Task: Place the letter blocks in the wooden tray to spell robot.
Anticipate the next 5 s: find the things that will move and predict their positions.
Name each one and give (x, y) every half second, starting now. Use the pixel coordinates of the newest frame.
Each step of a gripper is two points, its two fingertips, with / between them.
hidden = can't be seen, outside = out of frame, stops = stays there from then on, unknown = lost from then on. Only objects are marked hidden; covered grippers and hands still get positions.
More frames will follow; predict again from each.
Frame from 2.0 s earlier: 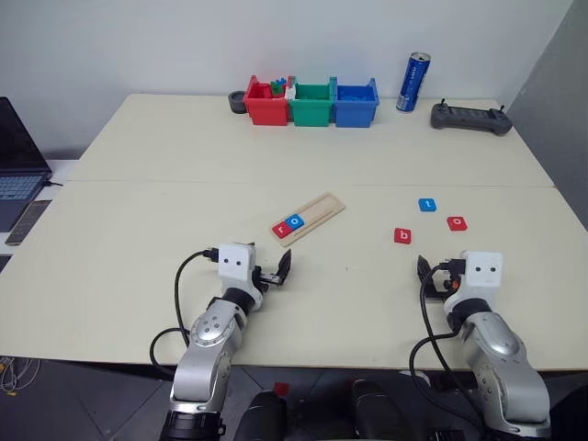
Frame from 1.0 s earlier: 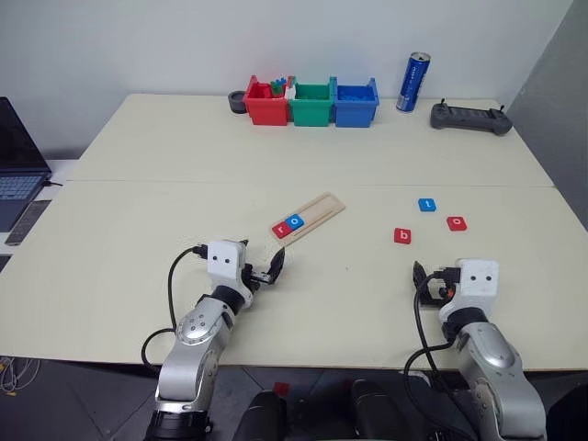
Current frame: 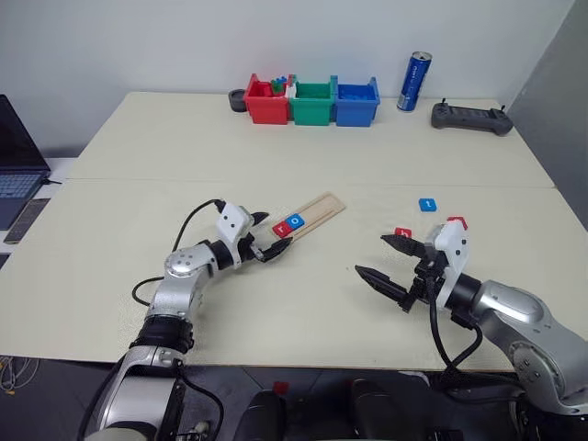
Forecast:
wooden tray: (308, 219) (308, 219) (310, 219) (314, 219) (326, 235) (338, 255) (346, 263) (353, 271) stops
red letter r block: (282, 230) (282, 230) (284, 229) (287, 229) (297, 242) (305, 258) (312, 264) (319, 270) stops
blue letter o block: (295, 221) (295, 221) (298, 221) (301, 221) (312, 236) (323, 254) (330, 261) (337, 268) stops
left gripper: (269, 214)/(293, 238) (274, 217)/(296, 242) (281, 218)/(300, 241) (288, 220)/(303, 240) (300, 233)/(311, 256) (311, 247)/(317, 275) (317, 250)/(323, 283) (324, 253)/(329, 291) (327, 255)/(330, 294) stops
right gripper: (355, 266)/(380, 237) (353, 263)/(380, 235) (359, 259)/(387, 232) (365, 258)/(394, 229) (370, 257)/(398, 228) (372, 261)/(400, 230) (374, 265)/(401, 232) (377, 269)/(403, 235) stops

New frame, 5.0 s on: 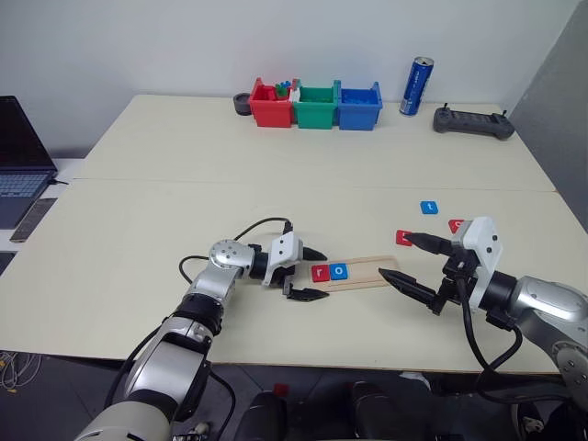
wooden tray: (355, 274) (354, 276) (345, 274) (355, 277) (361, 279) stops
blue letter o block: (338, 271) (339, 272) (330, 269) (340, 272) (346, 274) stops
left gripper: (327, 258)/(330, 295) (323, 258)/(325, 291) (314, 255)/(316, 289) (325, 258)/(325, 293) (331, 260)/(330, 294) (335, 261)/(334, 295) (337, 260)/(337, 294) (336, 259)/(336, 293) (332, 259)/(333, 293) (334, 244)/(336, 282) (327, 247)/(331, 287)
right gripper: (379, 269)/(403, 236) (379, 269)/(404, 236) (379, 271)/(403, 236) (379, 273)/(404, 238) (380, 275)/(404, 240) (381, 277)/(404, 242) (381, 277)/(404, 242) (381, 275)/(404, 239) (381, 274)/(405, 239) (382, 272)/(407, 237) (392, 275)/(417, 242)

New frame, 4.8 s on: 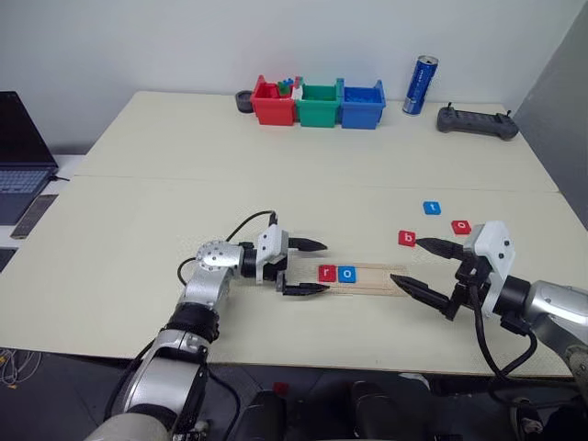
left gripper: (328, 247)/(330, 287) (326, 247)/(332, 287) (334, 243)/(339, 283) (342, 240)/(347, 280) (337, 247)/(342, 287) (333, 252)/(337, 292) stops
right gripper: (390, 275)/(414, 241) (397, 277)/(422, 244) (404, 278)/(430, 247) (411, 279)/(438, 249) (410, 278)/(439, 248) (410, 278)/(438, 247) (416, 257)/(448, 232) (428, 230)/(464, 214) (419, 229)/(456, 215) (389, 241)/(426, 227) (384, 242)/(420, 231)

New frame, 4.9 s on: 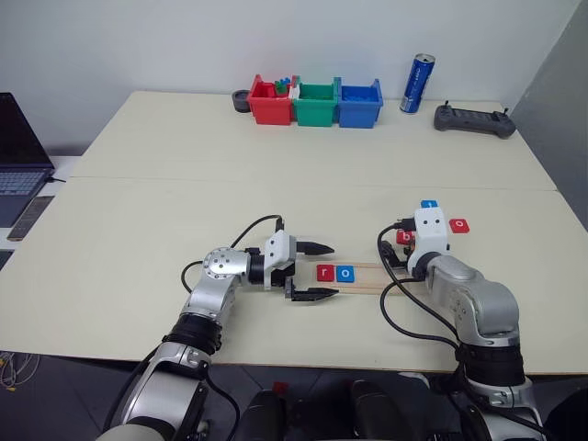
red letter b block: (404, 237) (408, 237) (424, 243) (442, 265) (438, 285) (442, 286) (440, 286) (438, 285) (438, 285) (410, 267) (379, 264)
left gripper: (334, 251)/(339, 291) (334, 250)/(338, 291) (331, 251)/(337, 292) (326, 253)/(334, 293) (325, 249)/(334, 290) (320, 252)/(331, 292) (319, 255)/(330, 295) (320, 254)/(331, 295) (321, 254)/(332, 295) (316, 254)/(329, 295) (314, 255)/(327, 295)
right gripper: (381, 242)/(420, 231) (394, 242)/(419, 233) (415, 248)/(433, 241) (432, 271)/(453, 263) (425, 286)/(453, 274) (431, 275)/(464, 255) (450, 293)/(464, 257) (450, 304)/(451, 267) (435, 297)/(435, 272) (408, 277)/(408, 258) (376, 273)/(377, 255)

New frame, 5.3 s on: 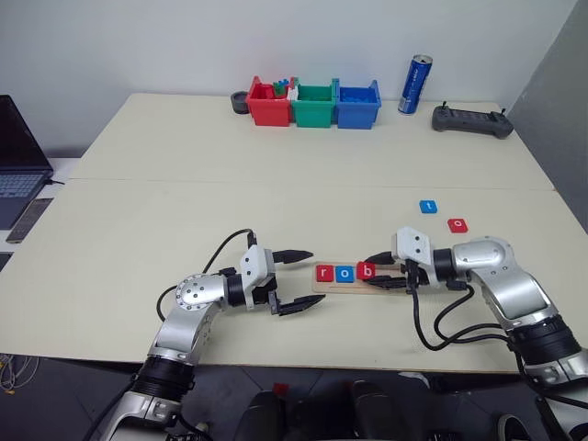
right gripper: (362, 279)/(364, 261) (360, 278)/(362, 260) (364, 293)/(366, 255) (361, 277)/(362, 255) (359, 261)/(359, 255) (357, 261)/(357, 258) (356, 265)/(356, 262) (355, 268)/(355, 266) (356, 259)/(356, 256) (356, 268)/(356, 266) (406, 244)/(427, 235)

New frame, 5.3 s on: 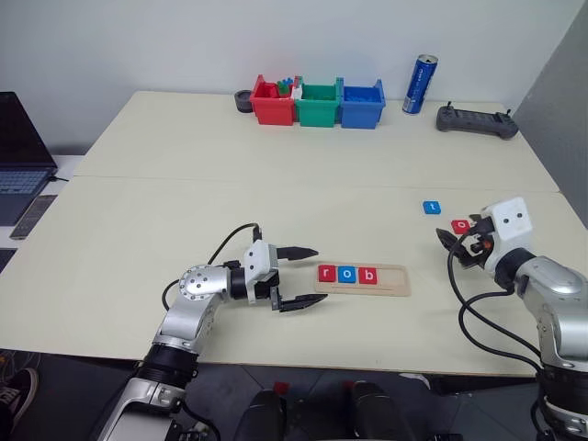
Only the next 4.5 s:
red letter o block: (460, 226) (459, 225) (456, 224) (457, 230) (453, 260) (449, 287) (449, 287) (450, 287) (450, 286) (416, 267)
right gripper: (436, 229)/(469, 216) (443, 225)/(480, 216) (442, 224)/(476, 218) (446, 231)/(470, 227) (444, 262)/(464, 259) (432, 287)/(464, 278) (439, 295)/(456, 269) (440, 301)/(445, 263) (442, 296)/(445, 274) (410, 276)/(412, 257)

